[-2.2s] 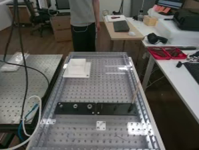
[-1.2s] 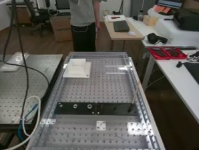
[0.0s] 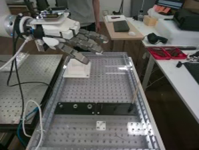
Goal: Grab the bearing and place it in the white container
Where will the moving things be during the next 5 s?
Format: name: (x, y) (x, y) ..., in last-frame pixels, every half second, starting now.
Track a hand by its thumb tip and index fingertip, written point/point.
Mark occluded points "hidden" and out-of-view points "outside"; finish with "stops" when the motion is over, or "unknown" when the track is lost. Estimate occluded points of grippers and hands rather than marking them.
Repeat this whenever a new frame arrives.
white and grey robot hand: (91, 44)/(107, 41) (88, 65)/(103, 65) (86, 89)/(98, 88) (86, 98)/(96, 98) (88, 100)/(98, 100) (87, 102)/(97, 103) (87, 104)/(95, 105) (87, 104)/(94, 106) stops
human hand in black glove on the left: outside (85, 3)/(86, 6) (85, 10)/(87, 14) (87, 13)/(87, 18) (87, 15)/(87, 20) (87, 17)/(87, 22) (86, 19)/(86, 23) (86, 19)/(86, 24) stops

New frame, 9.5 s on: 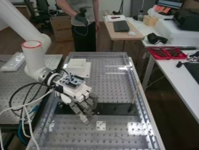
white and grey robot hand: (88, 106)/(94, 107) (89, 104)/(95, 104) (90, 100)/(96, 99) (90, 88)/(97, 87) (87, 68)/(93, 67) (84, 51)/(90, 51) (81, 38)/(86, 37) (78, 34)/(84, 33) (75, 37)/(81, 37) (75, 46)/(81, 45) (77, 54)/(82, 53)
human hand in black glove on the left: (88, 22)/(87, 26) (88, 20)/(88, 24) (89, 18)/(88, 21) (89, 12)/(88, 15) (87, 5)/(87, 7) outside outside outside (80, 2)/(79, 5) (80, 6)/(79, 9) (80, 10)/(80, 13)
bare human hand on the right: (97, 29)/(98, 31) (97, 29)/(98, 32) (97, 29)/(98, 32) (97, 29)/(98, 32) (97, 29)/(98, 31) (97, 28)/(98, 31) (96, 28)/(97, 30) (93, 27)/(94, 30) stops

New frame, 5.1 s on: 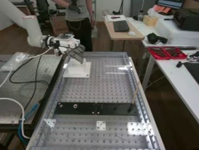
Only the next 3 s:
white and grey robot hand: (77, 55)/(83, 54) (76, 59)/(82, 58) (78, 51)/(86, 50) (80, 44)/(90, 43) (85, 36)/(98, 35) (96, 29)/(111, 25) (103, 25)/(119, 20)
bare human hand on the right: (92, 27)/(93, 30) (92, 27)/(93, 30) (100, 27)/(104, 28) (109, 27)/(114, 27) (114, 27)/(120, 27) (113, 27)/(119, 27) (112, 27)/(118, 27)

